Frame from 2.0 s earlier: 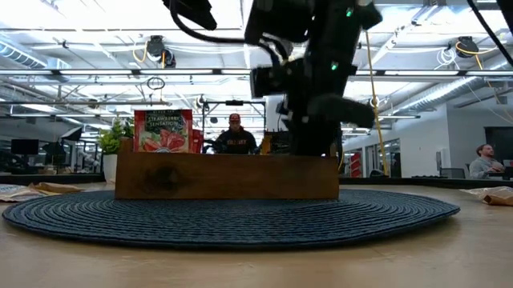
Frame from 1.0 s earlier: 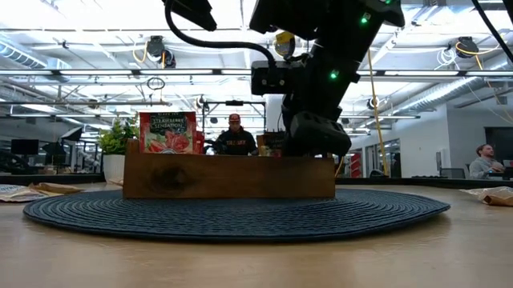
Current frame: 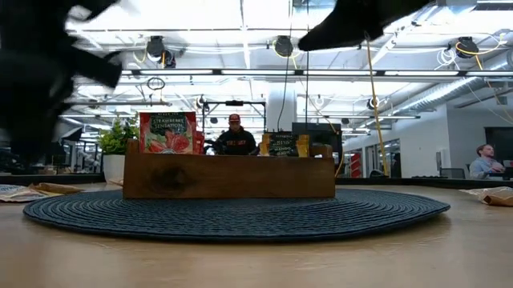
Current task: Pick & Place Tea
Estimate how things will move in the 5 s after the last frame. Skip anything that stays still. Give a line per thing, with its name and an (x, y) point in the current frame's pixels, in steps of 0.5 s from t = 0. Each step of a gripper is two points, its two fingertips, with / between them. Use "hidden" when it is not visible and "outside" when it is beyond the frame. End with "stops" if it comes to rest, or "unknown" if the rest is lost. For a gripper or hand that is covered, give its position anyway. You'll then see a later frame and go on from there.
yellow mango tea packet: (13, 194) (24, 191) (15, 196) (11, 198) (11, 199) (28, 196) (132, 60) (223, 33) (239, 44) (240, 50) (238, 54)
robot's left gripper: (47, 154)/(33, 163) outside outside (13, 202)/(1, 187) outside outside (91, 89)/(90, 89) (236, 21)/(236, 21) (241, 51)/(242, 52) (240, 46)/(241, 47) (234, 50)/(234, 50)
robot's right gripper: (295, 45)/(295, 45) (304, 48)/(304, 48) (314, 63)/(314, 63) (314, 62)/(314, 62) (314, 62)/(314, 62) (314, 62)/(314, 62) (314, 61)/(314, 61) (279, 25)/(279, 33) (237, 32)/(244, 47) (244, 48)/(252, 56) (246, 52)/(250, 57)

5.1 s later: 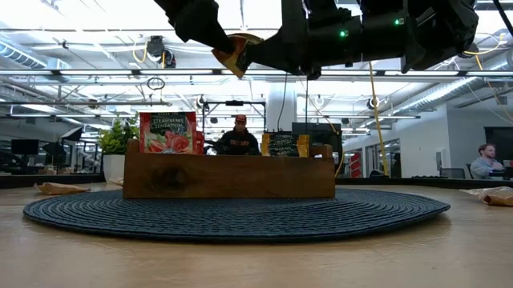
wooden tea box: (229, 174) (229, 174) (230, 174) (236, 174) (240, 174) stops
red strawberry tea packet: (168, 142) (168, 142) (169, 142) (174, 142) (178, 142) stops
yellow mango tea packet: (285, 156) (285, 156) (285, 156) (289, 156) (293, 156) stops
yellow mango tea packet: (237, 54) (261, 56) (282, 66) (294, 113) (301, 146) (300, 156) stops
robot's left gripper: (234, 49)/(234, 49) (209, 37)/(210, 38) (181, 57)/(183, 59) (174, 77)/(177, 78) (170, 85)/(172, 87) (172, 82)/(175, 84) (172, 83)/(175, 85) (144, 117)/(147, 119) (109, 147)/(124, 154) (112, 162)/(131, 163) (111, 195)/(132, 192)
robot's right gripper: (247, 55)/(249, 57) (268, 60)/(268, 60) (298, 71)/(298, 71) (320, 125)/(320, 125) (312, 137)/(312, 137) (297, 147)/(296, 146) (274, 98)/(275, 97) (309, 61)/(311, 64) (317, 59)/(317, 62) (325, 75)/(325, 77) (323, 61)/(322, 65)

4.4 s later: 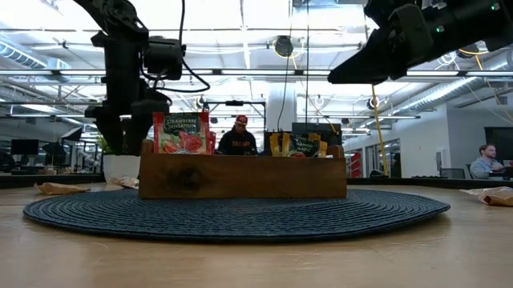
beige vanilla cinnamon tea packet: (132, 182) (134, 182) (136, 182) hidden hidden hidden (153, 156) (195, 98) (220, 59) stops
robot's left gripper: (116, 157)/(135, 158) (109, 194)/(131, 191) (120, 190)/(130, 189) (142, 182)/(134, 187) (151, 176)/(143, 184) (138, 172)/(127, 183) (148, 146)/(137, 162) (182, 98)/(176, 117) (208, 45)/(207, 66) stops
robot's right gripper: (325, 74)/(325, 77) (323, 62)/(322, 66) (323, 60)/(322, 64) (323, 60)/(322, 64) (323, 60)/(322, 64) (323, 60)/(322, 64) (322, 60)/(321, 64) (306, 67)/(307, 71) (263, 58)/(264, 65) (223, 40)/(224, 54) (224, 53)/(225, 61)

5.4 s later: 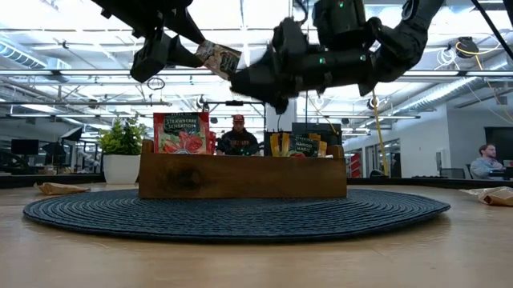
beige vanilla cinnamon tea packet: (218, 59) (217, 54) (216, 51) (216, 49) (216, 48) (233, 43) (244, 65) (241, 104) (245, 138) (243, 153) (239, 155)
robot's left gripper: (207, 42)/(205, 63) (204, 35)/(202, 57) (203, 33)/(201, 56) (203, 33)/(201, 56) (203, 33)/(201, 56) (192, 27)/(195, 47) (184, 48)/(195, 59) (197, 74)/(204, 81) (202, 82)/(206, 87) stops
robot's right gripper: (227, 76)/(228, 85) (234, 77)/(235, 85) (236, 45)/(235, 56) (223, 36)/(221, 47) (221, 47)/(221, 50) (234, 47)/(234, 47) (257, 40)/(257, 40) (253, 107)/(253, 107) (259, 143)/(259, 143) (246, 156)/(246, 156) (239, 146)/(239, 143)

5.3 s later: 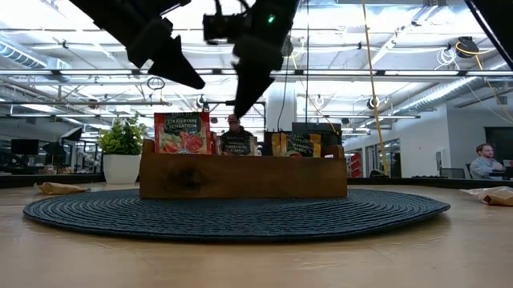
beige vanilla cinnamon tea packet: (61, 189) (61, 189) (61, 189) (61, 189) (61, 189) (61, 189) (101, 165) (170, 82) (217, 65) (220, 65) (224, 67)
robot's left gripper: (203, 82)/(207, 86) (203, 90)/(205, 87) (98, 146)/(88, 150) (66, 168)/(56, 175) (52, 194)/(41, 204) (45, 202)/(36, 209) (60, 192)/(60, 193) (167, 80)/(167, 81) (202, 77)/(202, 78) (206, 76)/(206, 76) (211, 74)/(211, 74)
robot's right gripper: (236, 120)/(239, 118) (263, 55)/(265, 60) (298, 31)/(297, 41) (304, 41)/(303, 50) (304, 39)/(302, 48) (303, 38)/(302, 47) (303, 37)/(302, 47) (264, 43)/(267, 53) (241, 52)/(242, 68) (229, 51)/(231, 67) (229, 52)/(230, 60)

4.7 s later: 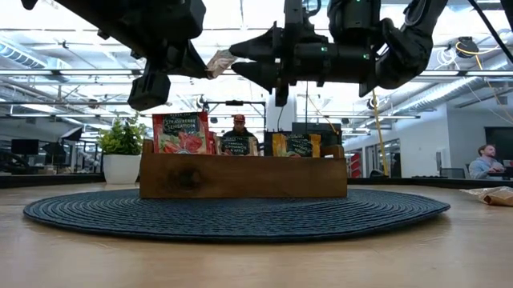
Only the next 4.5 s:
beige vanilla cinnamon tea packet: (222, 63) (225, 69) (241, 71) (241, 111) (238, 143) (239, 144) (239, 155) stops
robot's left gripper: (209, 73)/(209, 74) (215, 78)/(215, 80) (199, 52)/(199, 49) (179, 24)/(178, 13) (175, 43)/(176, 34) stops
robot's right gripper: (229, 50)/(231, 65) (230, 57)/(230, 58) (236, 48)/(236, 48) (256, 105)/(256, 105) (238, 142)/(238, 142) (230, 123)/(232, 122) (221, 94)/(222, 94) (236, 158)/(236, 158) (245, 179)/(245, 179) (234, 171)/(234, 171)

